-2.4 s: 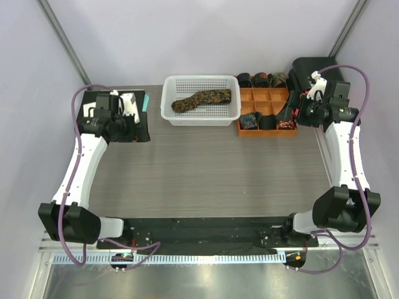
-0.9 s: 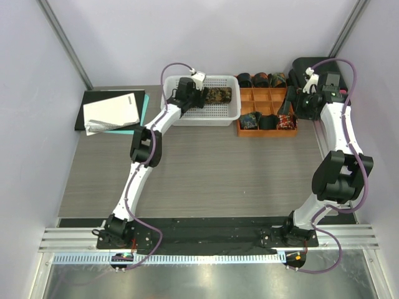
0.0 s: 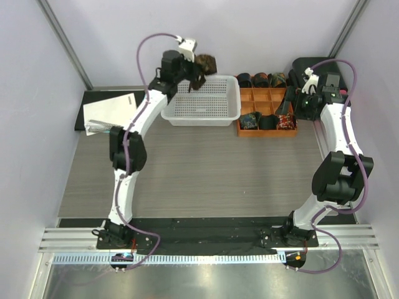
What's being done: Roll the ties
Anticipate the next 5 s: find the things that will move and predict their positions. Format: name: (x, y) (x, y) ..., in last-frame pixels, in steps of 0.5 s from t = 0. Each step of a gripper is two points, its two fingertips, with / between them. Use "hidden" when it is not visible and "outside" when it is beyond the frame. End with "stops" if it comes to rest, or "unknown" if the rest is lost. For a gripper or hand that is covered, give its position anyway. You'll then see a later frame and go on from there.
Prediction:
brown patterned tie: (202, 70) (222, 82) (200, 162) (199, 164) (197, 163) (197, 162) (198, 148) (200, 127) (202, 99) (214, 86) (231, 120)
robot's left gripper: (200, 68)/(200, 68) (213, 82)/(214, 82) (155, 129)/(168, 130) (196, 183)/(195, 200) (223, 186)/(219, 203) (218, 189)/(218, 190) (219, 98)/(219, 98) (208, 69)/(208, 69) (209, 33)/(209, 33) (204, 7)/(205, 8) (181, 74)/(181, 74)
robot's right gripper: (277, 113)/(296, 117) (272, 110)/(288, 115) (262, 128)/(279, 129) (239, 148)/(251, 144) (226, 152)/(238, 150) (233, 145)/(246, 143) (245, 113)/(260, 108) (231, 100)/(246, 85) (212, 112)/(226, 97) (204, 122)/(214, 109) (252, 135)/(252, 135)

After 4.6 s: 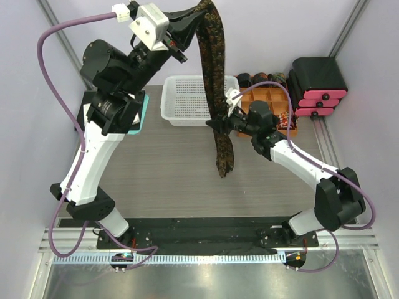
brown patterned tie: (216, 84) (234, 127) (208, 163) (205, 170) (205, 170) (205, 170) (205, 170) (205, 170) (204, 170) (207, 171) (210, 176)
robot's left gripper: (203, 7)/(204, 7) (176, 89)/(176, 89) (133, 154)/(139, 156) (130, 153)/(146, 165) (148, 161)/(155, 179) (144, 172)/(147, 188) (142, 168)/(147, 186) (140, 166)/(148, 182) (137, 165)/(147, 182) (139, 174)/(146, 192) (143, 165)/(147, 179)
robot's right gripper: (206, 121)/(211, 115) (257, 141)/(257, 140) (229, 172)/(228, 164) (268, 158)/(275, 149) (273, 178)/(280, 171) (273, 165)/(273, 165) (265, 167)/(269, 157) (265, 166)/(265, 166) (261, 150)/(262, 147) (264, 161)/(265, 156) (273, 166)/(275, 161)

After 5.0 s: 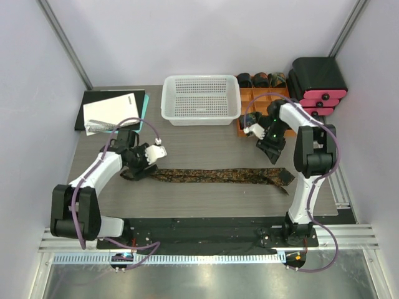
robot's left gripper: (142, 163)/(147, 176) (141, 162)/(145, 176) (135, 165)/(136, 170) (124, 167)/(124, 168) (121, 155)/(129, 170) (146, 154)/(151, 173) (155, 163)/(156, 180) (153, 172)/(154, 180) (155, 169)/(157, 182) (191, 160)/(191, 179) (205, 175)/(205, 178)
robot's right gripper: (274, 164)/(276, 159) (277, 172)/(279, 168) (284, 179)/(286, 176) (286, 180)/(288, 177) (284, 164)/(288, 158) (266, 172)/(269, 165) (266, 174)/(269, 168) (268, 174)/(270, 169) (270, 173)/(272, 169) (267, 170)/(269, 164) (273, 181)/(276, 176)

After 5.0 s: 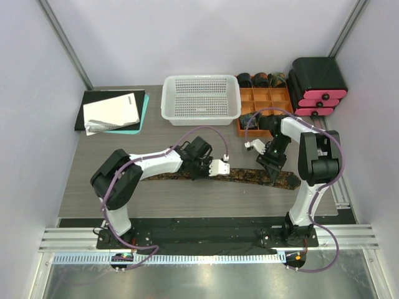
brown patterned tie: (214, 175) (217, 172) (218, 172) (218, 172) (219, 172) (219, 172) (219, 172) (219, 172) (219, 172) (219, 172) (224, 172)
robot's left gripper: (205, 175)/(205, 177) (198, 154)/(202, 174) (156, 125)/(172, 142) (134, 167)/(141, 185) (136, 174)/(139, 185) (135, 164)/(139, 182) (138, 174)/(138, 178) (133, 167)/(135, 180) (130, 171)/(131, 180) (132, 169)/(132, 174) (152, 166)/(152, 172)
robot's right gripper: (274, 180)/(276, 175) (279, 173)/(282, 168) (250, 125)/(260, 113) (187, 161)/(191, 150) (163, 161)/(166, 159) (159, 168)/(161, 166) (160, 169)/(162, 167) (161, 175)/(162, 174) (160, 176)/(162, 175) (157, 172)/(160, 172) (161, 161)/(167, 163)

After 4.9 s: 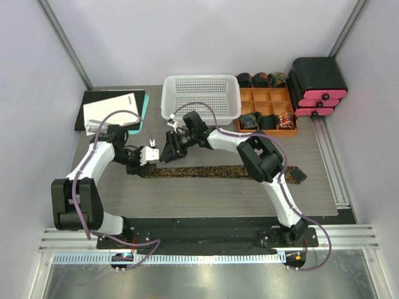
robot's left gripper: (148, 167)/(148, 173) (160, 166)/(160, 171) (161, 164)/(161, 176) (160, 161)/(160, 180) (160, 171)/(159, 177) (158, 168)/(156, 181) (152, 167)/(151, 174) (165, 168)/(165, 173) (165, 172)/(165, 177) stops
robot's right gripper: (160, 161)/(165, 162) (163, 165)/(168, 166) (167, 167)/(168, 167) (167, 170)/(167, 170) (166, 169)/(167, 169) (170, 171)/(170, 171) (172, 172)/(172, 172) (172, 172)/(172, 172) (172, 169)/(176, 170) (167, 167)/(173, 168) (169, 172)/(170, 172)

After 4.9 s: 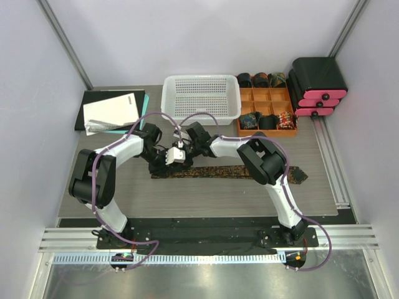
brown patterned tie: (230, 172) (230, 172) (232, 172) (234, 172) (235, 172) (235, 172) (236, 172) (237, 172) (240, 172) stops
robot's left gripper: (165, 172)/(165, 177) (156, 163)/(157, 177) (159, 164)/(158, 174) (172, 169)/(171, 175) (173, 171)/(173, 176) (173, 171)/(173, 176) (172, 168)/(172, 178) (170, 164)/(170, 178) (179, 167)/(179, 174) (184, 169)/(184, 176) (184, 170)/(184, 175)
robot's right gripper: (168, 171)/(171, 172) (172, 172)/(172, 172) (173, 173)/(173, 173) (175, 173)/(175, 173) (179, 171)/(182, 172) (177, 167)/(181, 169) (181, 172)/(181, 172) (183, 173)/(183, 173) (183, 173)/(183, 173) (184, 172)/(185, 172) (188, 164)/(192, 166)

